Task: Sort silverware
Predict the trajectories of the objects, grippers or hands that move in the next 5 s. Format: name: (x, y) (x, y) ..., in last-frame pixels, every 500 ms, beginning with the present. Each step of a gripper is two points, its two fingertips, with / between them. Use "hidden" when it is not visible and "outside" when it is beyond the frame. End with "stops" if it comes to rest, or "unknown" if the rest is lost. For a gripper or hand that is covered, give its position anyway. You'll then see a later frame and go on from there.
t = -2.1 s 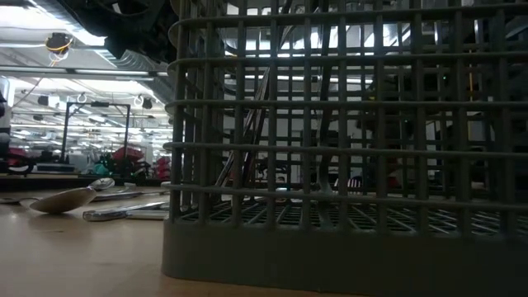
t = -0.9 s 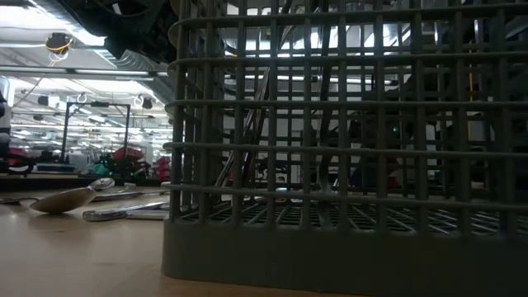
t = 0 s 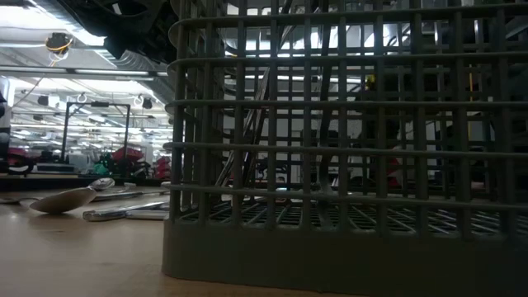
silver utensil: (373, 137) (388, 87) hidden hidden hidden hidden hidden hidden (427, 79) stops
robot's left gripper: (231, 71)/(225, 64) (231, 71)/(226, 63) (232, 70)/(226, 62) (232, 70)/(227, 62) (232, 70)/(227, 62) (231, 70)/(227, 61) (231, 70)/(227, 61) (231, 72)/(226, 63) (227, 73)/(224, 64) (188, 99)/(190, 90) (134, 115)/(129, 105)
robot's right gripper: (349, 147)/(349, 147) (359, 98)/(359, 98) (366, 9)/(366, 9) outside outside outside outside outside outside outside outside

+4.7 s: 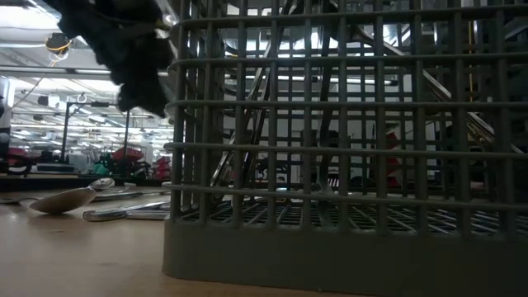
large silver spoon: (48, 200) (48, 200) (50, 200) (52, 200) (67, 198) (92, 148) hidden hidden hidden hidden hidden
robot's left gripper: (161, 117)/(163, 108) (113, 109)/(102, 97) (66, 150)/(43, 142) (57, 197)/(30, 197) (53, 203)/(51, 203) (81, 158)/(80, 158) (171, 37)/(171, 37) (218, 15)/(218, 15) (240, 27)/(240, 27) (249, 28)/(249, 28) (249, 25)/(250, 25)

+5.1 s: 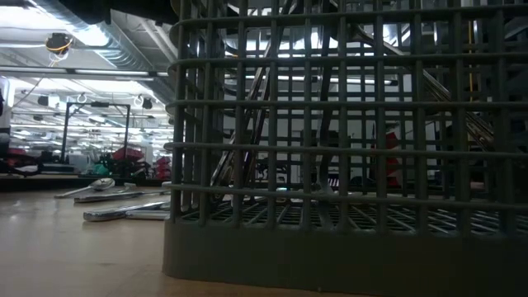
large silver spoon: hidden hidden hidden hidden hidden hidden hidden (269, 41) (273, 84) (275, 106) (275, 106)
robot's left gripper: (249, 25)/(250, 25) (249, 28)/(250, 27) (246, 31)/(252, 28) (217, 39)/(220, 34) (200, 54)/(202, 50) (200, 55)/(202, 51) (198, 58)/(200, 54) (193, 65)/(195, 62) (190, 64)/(190, 61) (170, 70)/(168, 61) (30, 102)/(28, 82)

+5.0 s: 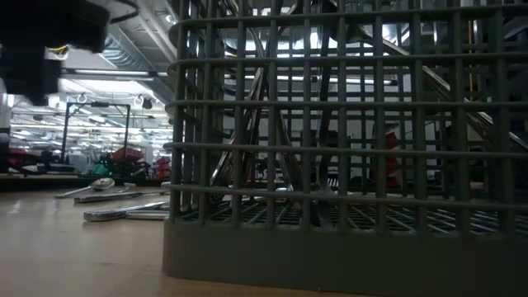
long-handled silver utensil: hidden hidden hidden hidden hidden (12, 208) (35, 168) (79, 92) hidden hidden hidden
robot's left gripper: (38, 102)/(36, 83) outside outside outside outside outside (19, 182)/(19, 182) (113, 91)/(113, 91) outside outside outside
robot's right gripper: outside outside (288, 16)/(286, 20) (288, 14)/(286, 18) (288, 12)/(286, 16) (289, 12)/(286, 16) (306, 19)/(302, 23) (321, 1)/(317, 6) outside outside outside

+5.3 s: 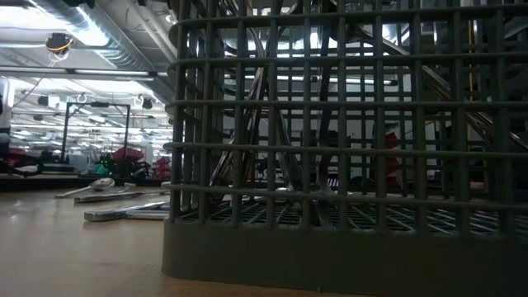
robot's left gripper: outside outside outside (232, 18)/(232, 12) (203, 41)/(202, 35) (201, 46)/(201, 39) (201, 46)/(201, 40) (195, 57)/(195, 51) (157, 101)/(158, 97) (157, 115)/(163, 113) (180, 143)/(185, 142)

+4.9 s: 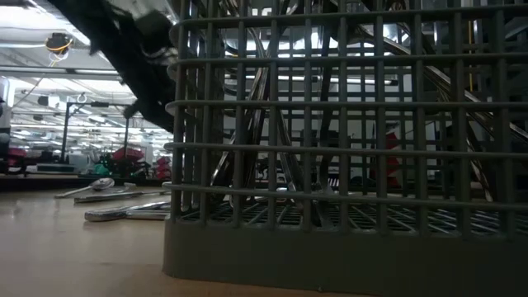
silver fork: (297, 190) (297, 190) (297, 190) (297, 190) (297, 190) (297, 190) (297, 190) (281, 187) (251, 166) (222, 135) (215, 78)
robot's left gripper: (179, 135)/(184, 134) (201, 159)/(205, 158) (215, 161)/(218, 161) (215, 166)/(219, 165) (220, 168)/(223, 166) (224, 179)/(228, 176) (230, 181)/(233, 179) (233, 179)/(233, 178) (241, 139)/(241, 139) (241, 128)/(241, 128) (230, 77)/(230, 77)
robot's right gripper: outside outside/(308, 3) (315, 44)/(312, 48) (313, 44)/(310, 49) (310, 43)/(307, 48) (310, 43)/(307, 48) (310, 43)/(307, 48) (310, 43)/(308, 48) (314, 44)/(311, 49) (314, 44)/(311, 49) (318, 47)/(315, 51)

